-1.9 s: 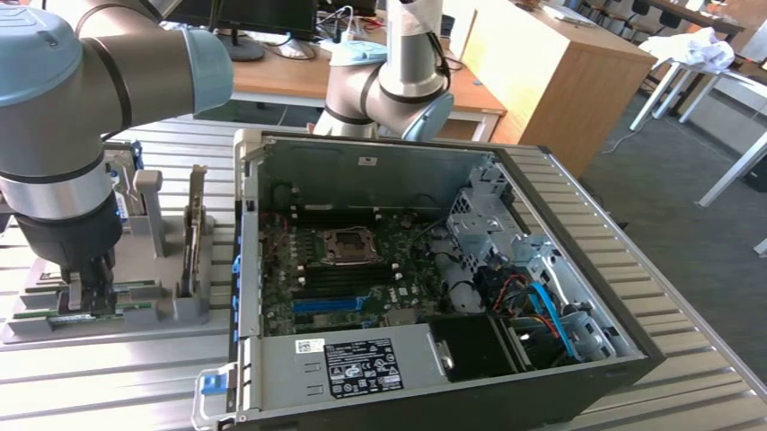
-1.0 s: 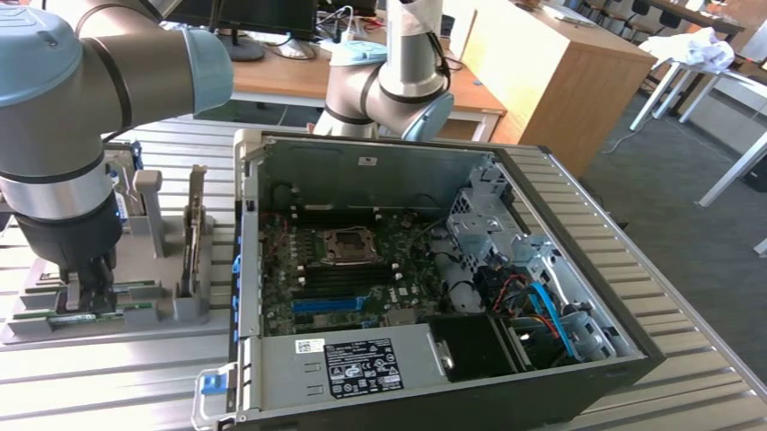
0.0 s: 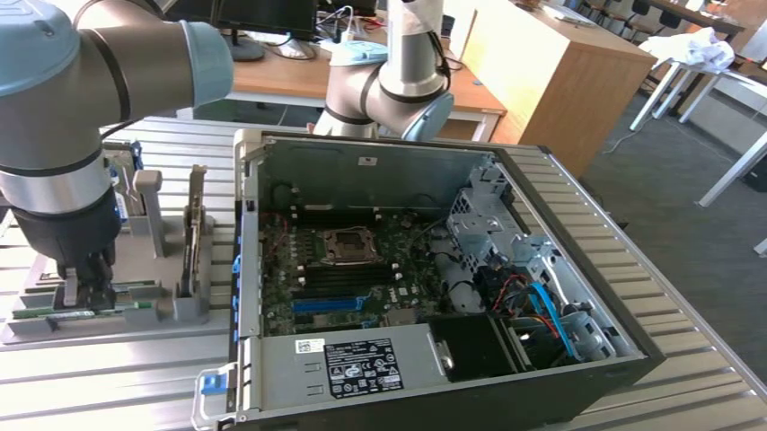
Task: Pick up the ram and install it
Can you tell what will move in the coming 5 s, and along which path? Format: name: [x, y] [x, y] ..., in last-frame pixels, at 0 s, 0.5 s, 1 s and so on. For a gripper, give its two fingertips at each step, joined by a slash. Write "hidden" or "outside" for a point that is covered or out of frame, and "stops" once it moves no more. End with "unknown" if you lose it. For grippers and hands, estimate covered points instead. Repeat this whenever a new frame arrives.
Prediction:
green RAM stick: [83, 311] [80, 305] [77, 298] [73, 289] [69, 280] [65, 271] [62, 264] [59, 256] [56, 248] [53, 240] [50, 232]
gripper: [106, 306]/[106, 307] [104, 300]/[104, 301] [102, 292]/[101, 293] [98, 282]/[98, 283] [95, 273]/[95, 274] [92, 264]/[92, 265] [90, 257]/[89, 258] [87, 249]/[87, 250] [84, 241]/[84, 242] [81, 234]/[81, 235] [78, 225]/[78, 226]

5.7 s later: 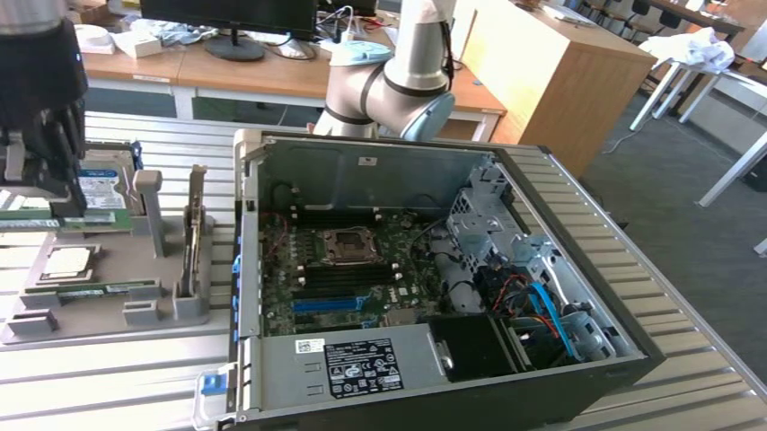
green RAM stick: [46, 220] [42, 210] [39, 201] [37, 194] [36, 189] [47, 190] [59, 190] [70, 190] [86, 190] [104, 190] [118, 191]
gripper: [73, 212]/[73, 213] [69, 202]/[69, 203] [65, 192]/[65, 193] [62, 183]/[62, 184] [62, 183]/[61, 184] [63, 182]/[63, 183] [74, 183]/[74, 184] [94, 183]/[94, 184] [115, 184]/[115, 185] [134, 184]/[133, 185] [149, 185]/[149, 185]

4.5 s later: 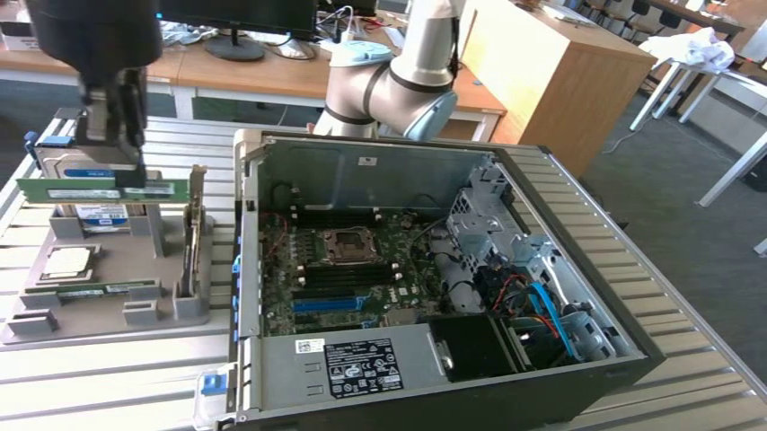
green RAM stick: [104, 190] [118, 191] [133, 192] [149, 192] [165, 193] [183, 193] [196, 193] [212, 193] [227, 194] [243, 194] [259, 195]
gripper: [134, 184]/[133, 185] [149, 185]/[149, 185] [164, 185]/[164, 186] [180, 185]/[180, 186] [196, 186]/[196, 186] [210, 186]/[209, 187] [222, 186]/[222, 187] [237, 186]/[237, 187] [252, 187]/[252, 188] [268, 187]/[268, 188] [285, 188]/[285, 188]

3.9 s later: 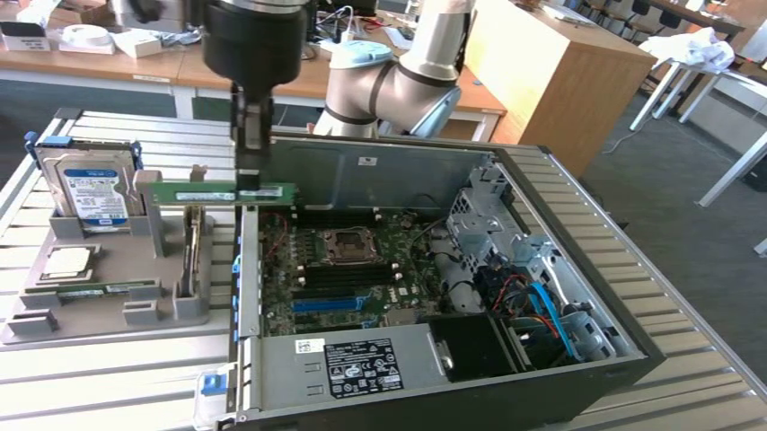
green RAM stick: [224, 194] [240, 194] [256, 195] [271, 195] [287, 195] [302, 196] [318, 196] [333, 196] [348, 197] [361, 198] [370, 198]
gripper: [249, 187]/[249, 188] [265, 187]/[265, 188] [282, 188]/[282, 188] [297, 188]/[297, 189] [310, 188]/[310, 189] [324, 189]/[325, 189] [341, 189]/[341, 190] [358, 189]/[358, 190] [372, 190]/[372, 191] [386, 190]/[387, 191] [397, 190]/[397, 191]

